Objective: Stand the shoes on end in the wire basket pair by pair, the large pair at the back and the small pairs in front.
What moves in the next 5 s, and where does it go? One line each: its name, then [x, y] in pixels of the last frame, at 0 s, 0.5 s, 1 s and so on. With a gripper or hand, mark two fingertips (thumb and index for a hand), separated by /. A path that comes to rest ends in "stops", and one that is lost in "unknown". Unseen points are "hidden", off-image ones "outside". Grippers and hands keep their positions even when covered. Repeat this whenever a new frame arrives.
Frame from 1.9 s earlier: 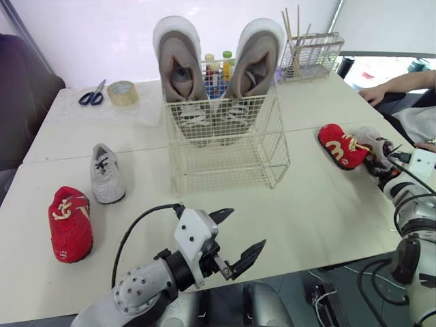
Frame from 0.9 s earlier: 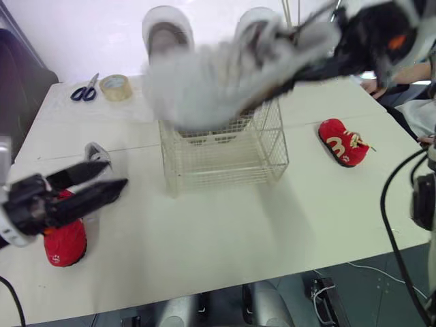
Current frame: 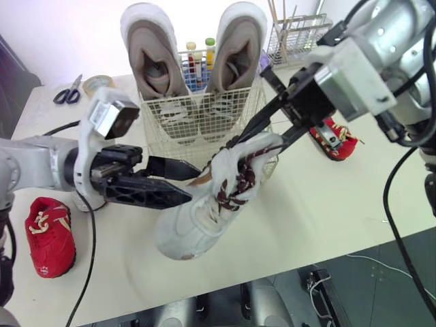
small white shoe: [215, 196] [208, 196] [211, 183] [215, 169] [218, 157] [215, 153] [205, 139] [203, 129] [206, 118] [212, 106] [231, 92]
small white shoe: [89, 182] [93, 179] [95, 177] [96, 176] [97, 174] [96, 174] [95, 175] [94, 175] [92, 177] stops
small red shoe: [50, 237] [55, 236] [56, 233] [58, 231] [59, 229] [58, 229] [57, 229] [56, 231] [55, 234] stops
left gripper: [203, 174]/[193, 198] [204, 191]/[216, 217] [209, 181]/[221, 201] [213, 170]/[226, 185] [216, 161]/[229, 171] [215, 157]/[229, 167] [205, 145]/[219, 154] [203, 138]/[217, 146] [195, 139]/[208, 155] [188, 140]/[200, 162] [180, 143]/[198, 161]
right gripper: [262, 160]/[228, 146] [251, 158]/[217, 146] [249, 145]/[228, 138] [248, 132]/[239, 131] [245, 122]/[247, 126] [237, 128]/[242, 127] [238, 120]/[243, 118] [238, 141]/[235, 127] [233, 130]/[234, 122] [232, 118]/[236, 114] [248, 104]/[252, 100]

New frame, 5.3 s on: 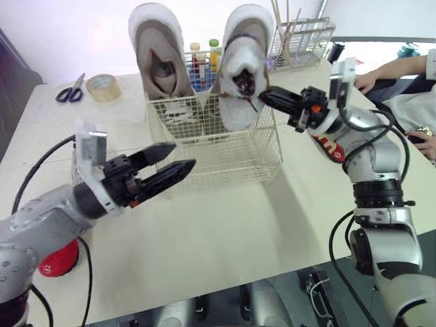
small white shoe: [243, 83] [233, 105] [220, 123] [219, 123] [219, 123] [217, 123] [220, 121] stops
small white shoe: [90, 178] [89, 179] [90, 178] [90, 178] [89, 180] [86, 181] [87, 175] [69, 163] [41, 108] [74, 65] [167, 80]
left gripper: [176, 144]/[196, 160] [180, 147]/[207, 161] [175, 152]/[204, 165] [113, 149]/[135, 154] [41, 156]/[50, 149] [78, 177]/[84, 170] [80, 177]/[86, 171] [60, 167]/[65, 159] outside outside [147, 83]/[156, 86]
right gripper: [258, 96]/[262, 91] [252, 110]/[261, 95] [253, 114]/[266, 86] [243, 128]/[245, 91] [227, 179]/[211, 127] [245, 216]/[229, 167] [242, 202]/[232, 156] [241, 182]/[236, 141] [245, 159]/[244, 120] [249, 136]/[250, 100] [251, 123]/[251, 90]
hand on the left: [362, 93]/[353, 89] [361, 93]/[351, 89] [362, 93]/[353, 89] [364, 92]/[354, 89] outside [353, 89]/[345, 84] [356, 89]/[348, 84] [358, 93]/[349, 88] outside outside outside

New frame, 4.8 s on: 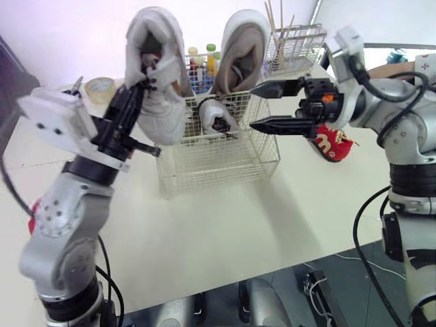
small white shoe: [157, 76] [182, 86] [183, 90] [179, 114] [191, 123] stops
small red shoe: [54, 238] [60, 236] [63, 234] [64, 234] [63, 234] [63, 234] [63, 235] stops
left gripper: [136, 80]/[146, 82] [162, 87]/[171, 91] [163, 93]/[173, 97] [163, 118]/[171, 123] [151, 137]/[182, 144] [93, 131]/[127, 131] [88, 157]/[117, 159] [128, 176]/[150, 186] [193, 193]/[213, 221] [231, 204]/[251, 241] [227, 204]/[250, 238]
right gripper: [249, 125]/[249, 91] [253, 121]/[253, 89] [257, 124]/[259, 91] [255, 128]/[258, 96] [253, 127]/[256, 95] [255, 135]/[259, 107] [268, 122]/[276, 104] [299, 115]/[315, 104] [348, 141]/[376, 136] [365, 160]/[401, 160] [344, 162]/[378, 162]

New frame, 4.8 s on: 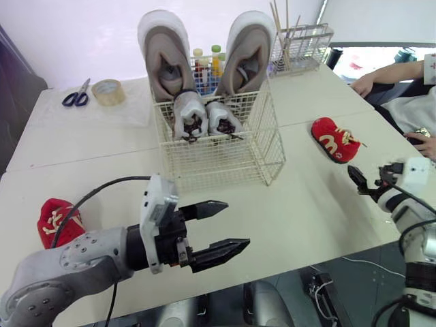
small white shoe: [223, 125] [224, 125] [223, 125] [220, 125] [217, 124] [212, 124] [209, 122] [204, 122] [202, 123] [202, 123] hidden
small white shoe: [190, 124] [191, 124] [189, 124] [186, 124] [182, 125] [178, 125] [175, 124] [172, 124] [170, 124] [170, 123] hidden
small red shoe: [335, 140] [336, 139] [334, 137] [331, 135] [375, 79] [406, 24] [265, 114] [207, 169] [206, 182] [203, 182] [193, 129]
small red shoe: [64, 238] [65, 237] [64, 238] [61, 240] [58, 243] [56, 245] [53, 246] [49, 248] [48, 249] [48, 249] [51, 245]
left gripper: [229, 204]/[251, 240] [225, 203]/[248, 236] [220, 204]/[244, 235] [215, 205]/[239, 237] [196, 192]/[219, 222] [157, 165]/[175, 190] [73, 123]/[82, 145] [122, 137]/[125, 164] [180, 168]/[185, 194] [186, 184]/[196, 202] [188, 157]/[200, 163]
right gripper: [348, 166]/[383, 167] [337, 157]/[370, 156] [327, 147]/[355, 144] [323, 144]/[348, 140] outside outside [262, 126]/[223, 83] [253, 136]/[217, 107] [245, 144]/[209, 122] [243, 147]/[203, 121] [280, 74]/[270, 48]
hand on the left: [362, 97]/[354, 93] [363, 98]/[355, 93] [361, 97]/[353, 93] [358, 96]/[350, 91] [356, 93]/[348, 88] [355, 89]/[346, 84] [352, 88]/[345, 83] outside outside outside [352, 89]/[345, 84]
hand on the right: [404, 135]/[413, 146] [405, 135]/[414, 146] [403, 134]/[412, 146] [400, 133]/[409, 144] [399, 129]/[408, 140] [397, 125]/[407, 136] [394, 125]/[403, 136] outside outside outside [394, 125]/[403, 137]

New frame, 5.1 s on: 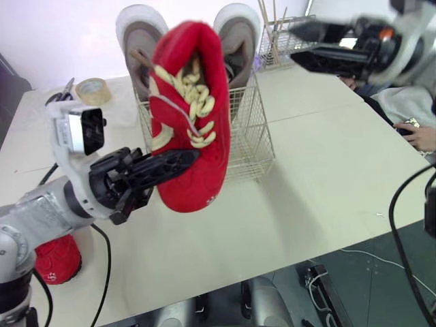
small red shoe: [191, 116] [195, 106] [203, 104] [208, 116] [239, 93] [251, 102] [243, 130] [243, 142] [247, 146] stops
left gripper: [188, 150]/[200, 153] [198, 136]/[209, 137] [203, 136]/[215, 136] [199, 138]/[219, 145] [186, 151]/[204, 162] [176, 155]/[196, 165] [175, 174]/[199, 186] [177, 191]/[200, 205] [176, 194]/[198, 207] outside outside
right gripper: [289, 56]/[287, 30] [237, 82]/[248, 87] [230, 123]/[232, 102] [222, 124]/[228, 115] [248, 101]/[254, 96] [257, 111]/[264, 102] [248, 136]/[256, 124] [245, 151]/[254, 128] [250, 150]/[258, 119] [246, 148]/[245, 111] [231, 153]/[220, 107]

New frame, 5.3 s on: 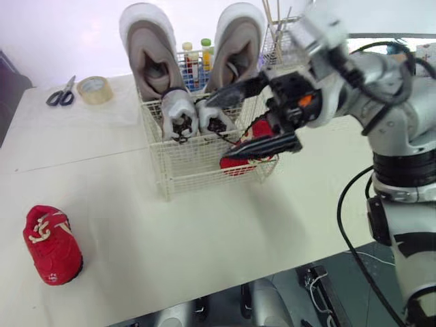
small red shoe: [53, 245] [47, 249] [48, 249] [53, 245] [70, 140] [139, 90] [191, 119] [203, 135] [200, 146] [201, 152] [208, 154]
left gripper: outside [19, 258]/[27, 247] [31, 255]/[37, 246] [46, 249]/[52, 242] [56, 146]/[63, 143] [116, 92]/[128, 98] [168, 116]/[179, 127] [182, 132]/[192, 144] [177, 142]/[195, 160] [150, 154]/[175, 168] [112, 168]/[140, 170]
right gripper: [221, 156]/[204, 104] [217, 210]/[196, 163] [221, 199]/[204, 152] [236, 176]/[224, 131] [250, 146]/[248, 106] [270, 146]/[269, 114] [281, 167]/[279, 142] [285, 173]/[286, 150] [283, 171]/[285, 149] [282, 173]/[283, 151] [282, 177]/[282, 155]
hand on the left: outside [350, 87]/[341, 82] [349, 83]/[341, 79] outside outside outside [353, 94]/[345, 89] stops

